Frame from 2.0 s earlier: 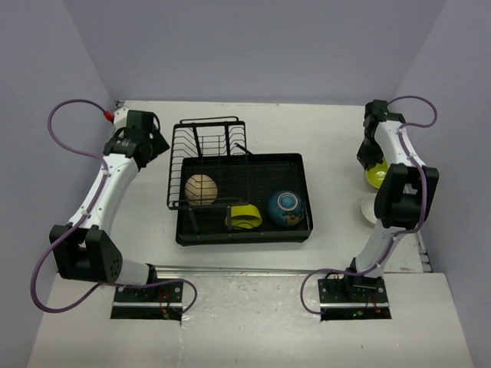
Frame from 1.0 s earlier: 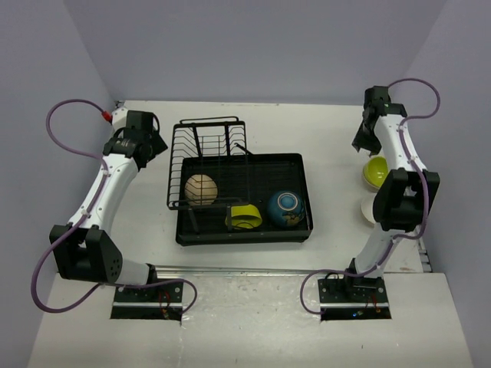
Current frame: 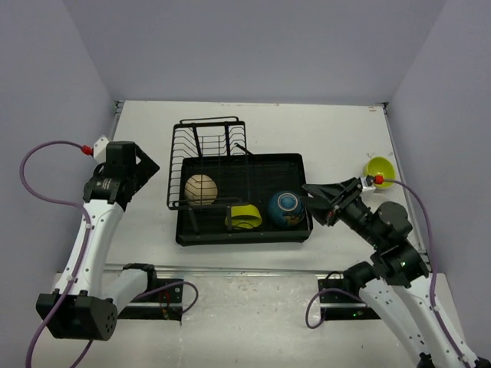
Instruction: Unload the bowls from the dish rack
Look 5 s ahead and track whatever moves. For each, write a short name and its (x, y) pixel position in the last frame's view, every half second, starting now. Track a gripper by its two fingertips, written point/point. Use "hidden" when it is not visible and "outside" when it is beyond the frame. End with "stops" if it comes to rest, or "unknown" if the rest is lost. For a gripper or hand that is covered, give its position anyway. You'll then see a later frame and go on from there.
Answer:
lime green bowl: (243, 217) (243, 217) (243, 217) (243, 217) (243, 217) (243, 217) (243, 216) (244, 213) (245, 207) (243, 193) (251, 170)
robot's left gripper: (130, 187)/(151, 167) (130, 191)/(151, 170) (134, 191)/(152, 172) (139, 186)/(156, 168) (141, 185)/(158, 167) (141, 180)/(159, 162) (140, 178)/(158, 160) (140, 178)/(158, 159) (139, 178)/(158, 159) stops
robot's right gripper: (303, 184)/(300, 195) (280, 200)/(280, 212) (257, 216)/(260, 227) (252, 214)/(253, 222) (248, 211)/(250, 218) (244, 210)/(246, 217) (242, 206)/(243, 211) (240, 207)/(240, 207) (246, 207)/(246, 207) (246, 190)/(246, 190) (251, 164)/(251, 164)

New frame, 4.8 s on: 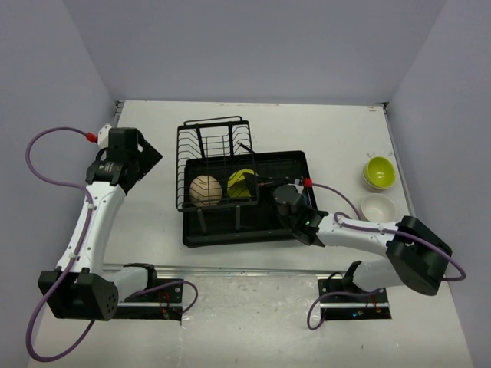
lime green bowl: (242, 185) (268, 141) (317, 150) (370, 174) (381, 198) (379, 209) stops
robot's left gripper: (136, 176)/(155, 157) (136, 175)/(156, 157) (139, 175)/(158, 158) (141, 177)/(161, 160) (143, 175)/(163, 159) (145, 170)/(164, 154) (144, 168)/(164, 153) (143, 167)/(164, 151) (152, 174)/(160, 169) (183, 188)/(183, 188) (201, 197)/(201, 197)
robot's right gripper: (245, 174)/(245, 174) (275, 131)/(274, 131) (303, 114)/(304, 114) (362, 167)/(362, 168) (371, 187)/(371, 187) (365, 204)/(366, 204) (364, 206)/(365, 206) (362, 197)/(370, 201) (326, 142)/(340, 147) (295, 156)/(307, 161) (306, 179)/(318, 182)

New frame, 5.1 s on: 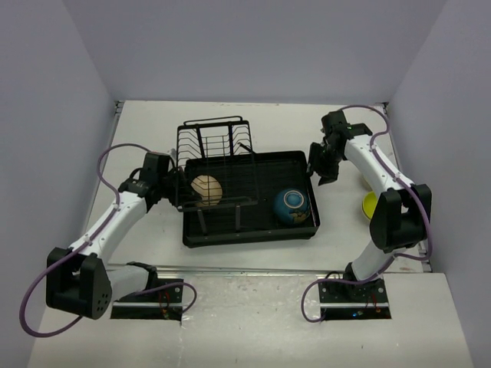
tan bowl: (206, 191) (206, 185) (203, 179) (205, 178) (205, 178) (207, 177) (211, 176) (214, 176) stops
robot's left gripper: (200, 197)/(200, 197) (198, 194)/(198, 194) (188, 186)/(189, 186) (184, 179)/(187, 178) (188, 176)/(188, 176) (191, 174)/(191, 174) (194, 176)/(194, 176) (197, 173)/(197, 173) stops
robot's right gripper: (306, 180)/(318, 184) (309, 191)/(310, 191) (301, 193)/(302, 193) (301, 193)/(301, 194) (301, 193)/(302, 193) (295, 169)/(308, 172) (258, 166)/(269, 171) (239, 165)/(248, 173) (227, 180)/(238, 187) (226, 176)/(237, 183) (223, 167)/(234, 174)

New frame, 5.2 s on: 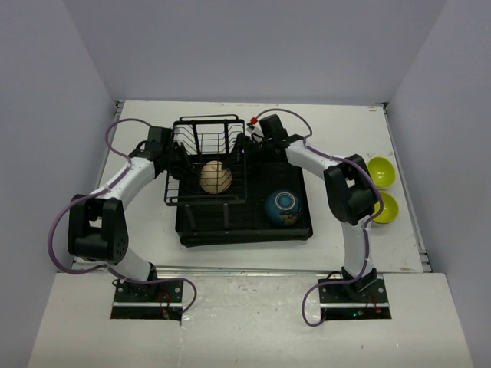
tan bowl: (216, 177) (216, 177) (216, 177) (217, 177) (218, 179) (217, 180) (213, 186) (218, 185) (223, 183) (225, 179) (225, 175)
robot's right gripper: (223, 168)/(233, 175) (223, 168)/(233, 175) (222, 168)/(234, 175) (222, 170)/(236, 177) (218, 172)/(234, 180) (221, 173)/(232, 181) (218, 179)/(227, 186) (218, 182)/(228, 189) (226, 175)/(237, 181) (231, 162)/(244, 169) (229, 161)/(244, 169)

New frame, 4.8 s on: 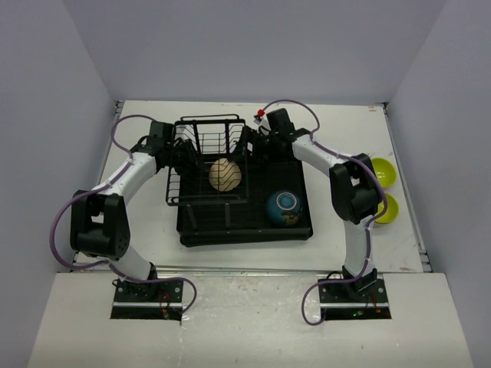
robot's right gripper: (230, 160)/(244, 168) (228, 167)/(245, 176) (226, 170)/(242, 180) (222, 164)/(236, 176) (223, 165)/(239, 176) (221, 166)/(237, 178) (221, 165)/(236, 176) (222, 163)/(236, 174) (222, 163)/(233, 175) (223, 161)/(231, 173) (222, 161)/(225, 170)

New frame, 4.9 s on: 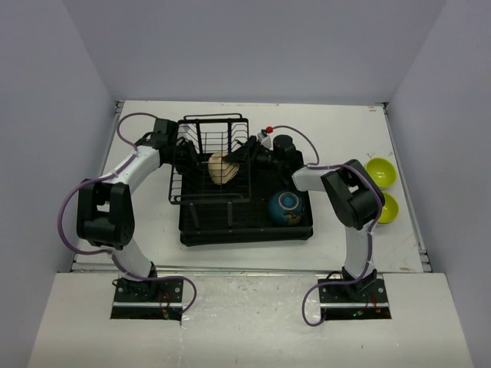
tan bowl: (223, 168) (221, 166) (223, 168) (227, 172) (251, 173) (322, 149) (351, 171) (352, 183) stops
robot's left gripper: (205, 173)/(208, 172) (205, 173)/(208, 172) (205, 173)/(208, 172) (205, 173)/(208, 172) (205, 173)/(208, 172) (205, 173)/(208, 172) (205, 173)/(208, 172) (202, 175)/(211, 170) (201, 177)/(213, 171) (204, 181)/(210, 178) (206, 187)/(209, 185)
robot's right gripper: (223, 160)/(227, 170) (221, 159)/(222, 165) (221, 161)/(221, 162) (223, 167)/(223, 168) (240, 168)/(240, 169) (317, 123)/(318, 123) (337, 181)/(339, 181) (337, 185)/(339, 185) (316, 171)/(336, 175) (310, 174)/(310, 174) (289, 205)/(289, 205)

